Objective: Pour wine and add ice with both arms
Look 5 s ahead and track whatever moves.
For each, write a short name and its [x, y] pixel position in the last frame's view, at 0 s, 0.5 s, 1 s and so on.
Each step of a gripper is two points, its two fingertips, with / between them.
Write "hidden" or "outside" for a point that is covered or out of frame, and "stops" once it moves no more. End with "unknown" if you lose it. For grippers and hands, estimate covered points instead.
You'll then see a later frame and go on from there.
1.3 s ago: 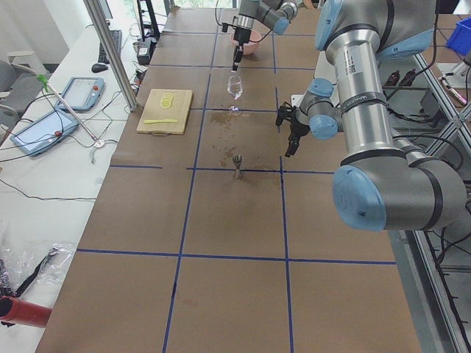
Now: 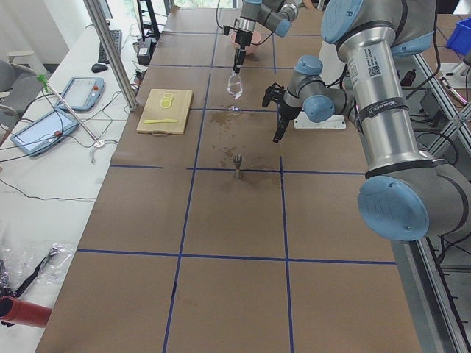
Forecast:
robot's left gripper: [275, 142]/[281, 127] [274, 140]/[279, 125] [263, 137]/[271, 123] [243, 142]/[254, 129] [218, 162]/[229, 147] [200, 188]/[210, 169] [195, 207]/[203, 184] [199, 226]/[205, 201] [206, 248]/[210, 222] [209, 256]/[212, 229] [210, 256]/[212, 230]
robot's right gripper: [236, 74]/[234, 72] [236, 70]/[234, 68] [234, 58]/[234, 55] [226, 45]/[227, 39] [220, 34]/[219, 25] [216, 20]/[213, 12] [215, 8]/[213, 2] [219, 5]/outside [221, 5]/outside [223, 3]/outside [227, 4]/[227, 0]

